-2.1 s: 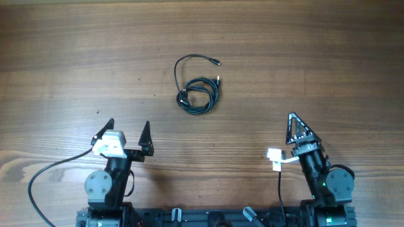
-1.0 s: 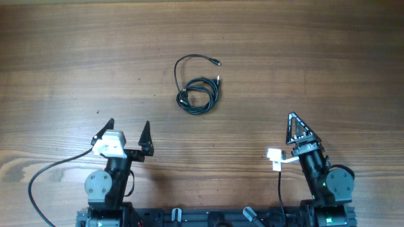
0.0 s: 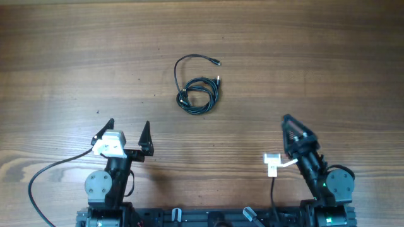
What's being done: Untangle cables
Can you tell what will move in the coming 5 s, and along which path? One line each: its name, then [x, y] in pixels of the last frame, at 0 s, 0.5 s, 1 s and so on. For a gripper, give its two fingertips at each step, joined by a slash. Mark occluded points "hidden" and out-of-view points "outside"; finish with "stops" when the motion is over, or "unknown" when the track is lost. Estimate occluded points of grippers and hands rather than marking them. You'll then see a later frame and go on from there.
black cable: [198, 95] [198, 95] [198, 95] [198, 95] [198, 95] [196, 93] [187, 87] [177, 80] [183, 70] [185, 64] [183, 68]
black USB cable: [198, 96] [198, 96] [198, 96] [198, 96] [198, 96] [196, 95] [187, 88] [178, 81] [183, 71] [185, 65] [184, 70]
thin black cable: [196, 85] [196, 85] [196, 85] [196, 85] [196, 85] [194, 84] [184, 78] [174, 73] [178, 69] [179, 73] [176, 77]
robot's left gripper: [114, 119]/[147, 122] [115, 119]/[148, 122] [114, 96]/[147, 97] [133, 64]/[162, 63] [140, 69]/[166, 66] [173, 102]/[183, 96] [183, 110]/[187, 106] [183, 98]/[183, 98] [168, 53]/[168, 53] [175, 56]/[175, 56] [175, 56]/[175, 56]
robot's right gripper: [284, 124]/[286, 116] [246, 148]/[263, 118] [263, 98]/[283, 73] [272, 47]/[294, 31] outside [257, 21]/[286, 22] [257, 20]/[286, 21] [254, 21]/[282, 21] [219, 38]/[241, 35] [193, 61]/[209, 44] [186, 63]/[193, 53]

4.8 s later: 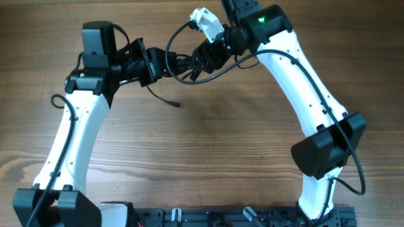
black cable: [183, 66] [183, 73] [198, 75] [198, 73] [196, 73] [194, 82] [191, 87] [198, 87] [211, 73] [214, 68] [213, 66]
black USB cable: [184, 66] [184, 75] [199, 77] [198, 76] [196, 75] [194, 84] [192, 90] [199, 89] [211, 75] [214, 71] [211, 69]
thin black cable: [175, 74] [177, 80] [191, 81] [191, 78] [189, 79] [186, 91] [183, 99] [193, 95] [204, 82] [206, 78] [204, 76]
robot's left gripper: [175, 56]/[175, 56] [174, 56]/[173, 54] [156, 73]/[178, 62] [172, 72]/[187, 66] [186, 66]/[186, 66] [181, 81]/[182, 80] [178, 89]/[178, 89] [167, 87]/[175, 75] [172, 76]/[190, 62] [187, 75]/[197, 66] [205, 71]/[209, 68]
robot's right gripper: [191, 64]/[203, 51] [183, 65]/[184, 65] [196, 83]/[196, 83] [201, 63]/[201, 63] [208, 65]/[209, 65] [205, 67]/[220, 59] [195, 77]/[203, 68] [202, 78]/[203, 78] [216, 62]/[216, 62] [222, 56]/[222, 56] [220, 53]/[221, 53]

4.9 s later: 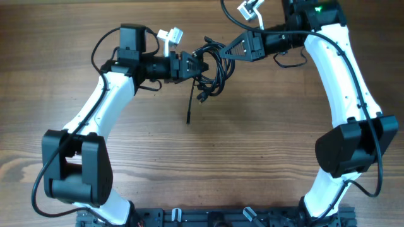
black cable: [214, 67] [209, 63] [203, 58] [211, 61] [217, 65] [221, 66] [220, 68] [226, 65] [229, 63] [222, 52] [223, 44]
black USB cable: [213, 70] [202, 64] [190, 58] [197, 60] [203, 65] [210, 67] [207, 69] [215, 66] [219, 65] [214, 56] [217, 50]
thin black cable: [206, 77] [196, 71] [185, 65] [194, 67] [202, 73] [209, 76] [204, 78] [210, 73] [214, 68] [209, 64] [207, 63]
robot's left gripper: [202, 71]/[208, 67] [202, 66]/[202, 66] [186, 56]/[186, 56] [188, 46]/[188, 46] [188, 46]/[188, 46] [200, 51]/[200, 51] [199, 49]/[199, 49] [195, 61]/[199, 49] [213, 62]/[220, 57] [211, 68]/[213, 67] [196, 78]/[196, 78]
robot's right gripper: [221, 54]/[221, 54] [246, 50]/[247, 50] [307, 52]/[312, 53] [245, 48]/[258, 49] [214, 56]/[228, 52] [203, 57]/[212, 52] [207, 56]/[209, 55] [225, 47]/[226, 47] [222, 51]/[223, 51] [203, 47]/[203, 47] [243, 6]/[243, 6]

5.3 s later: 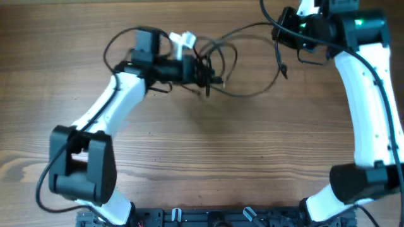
black cable: [234, 57] [219, 59] [222, 60] [217, 63] [192, 86] [200, 80] [210, 88] [210, 89] [207, 80] [203, 63] [203, 65]
black USB cable: [224, 63] [212, 62] [217, 65] [214, 72] [187, 94] [195, 93] [201, 107] [201, 108] [204, 106] [210, 102] [214, 101]
thin black cable: [206, 69] [196, 66] [202, 64] [199, 65] [178, 97] [190, 97] [202, 104] [202, 104] [206, 102] [210, 98] [211, 99]
robot's left gripper: [213, 74]/[213, 74] [198, 63]/[198, 63] [203, 65]/[203, 65] [178, 32]/[178, 32] [175, 67]/[175, 67] [191, 42]/[204, 29] [163, 78]/[176, 67] [176, 89]/[188, 85] [191, 91]/[191, 91] [197, 17]/[198, 17] [186, 20]/[186, 20]
robot's right gripper: [273, 32]/[274, 32] [216, 40]/[234, 37] [227, 49]/[227, 49] [260, 64]/[260, 65] [257, 57]/[273, 60] [260, 43]/[282, 48] [247, 48]/[270, 51] [249, 47]/[273, 51] [249, 47]/[273, 50] [241, 45]/[260, 43] [185, 57]/[198, 41]

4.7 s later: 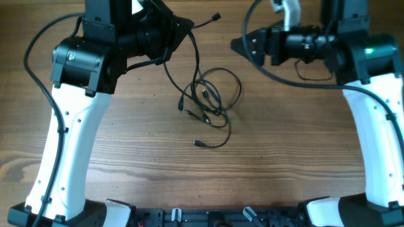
black cable: [201, 63] [204, 66] [214, 60] [234, 56] [261, 55] [287, 54] [297, 54] [331, 44] [347, 51] [355, 54] [356, 53]
black USB cable: [210, 103] [217, 100] [222, 101] [231, 100] [242, 97] [254, 94] stops
thin black cable: [208, 100] [214, 99] [217, 100] [220, 101] [221, 100] [222, 99] [221, 98] [222, 95] stops
robot's left gripper: [191, 25]/[191, 24] [181, 28]/[181, 27] [181, 56]/[189, 44] [176, 83]/[182, 78] [172, 82]/[187, 73] [236, 81]/[251, 76] [239, 93]/[255, 89] [219, 78]/[233, 74] [173, 46]/[189, 37] [172, 46]/[187, 37] [167, 57]/[177, 41]
robot's right gripper: [231, 45]/[248, 37] [187, 51]/[189, 49] [215, 41]/[215, 41] outside outside outside [286, 1]/[286, 1] outside outside outside/[386, 14] [265, 51]/[284, 47]

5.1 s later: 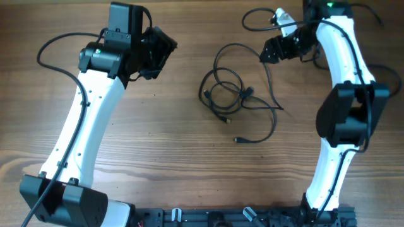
black USB cable: [251, 93] [250, 93] [227, 63] [223, 52] [229, 52] [231, 52] [235, 52] [248, 45] [261, 39] [329, 45] [362, 88]
thin black cable: [222, 94] [222, 94] [205, 80] [202, 76] [207, 78] [211, 79] [209, 79] [198, 72] [187, 64] [170, 62] [168, 65]
robot's left gripper: [164, 61]/[175, 43] [161, 61]/[172, 44] [144, 63]/[155, 48] [175, 63]/[188, 54] [185, 84]/[198, 63] [211, 78]/[218, 57] [197, 77]/[209, 67] [201, 83]/[209, 84] [206, 77]/[206, 77] [144, 68]/[145, 68] [152, 71]/[152, 71]
robot's right gripper: [261, 60]/[277, 55] [254, 66]/[255, 66] outside outside outside outside outside outside outside outside outside

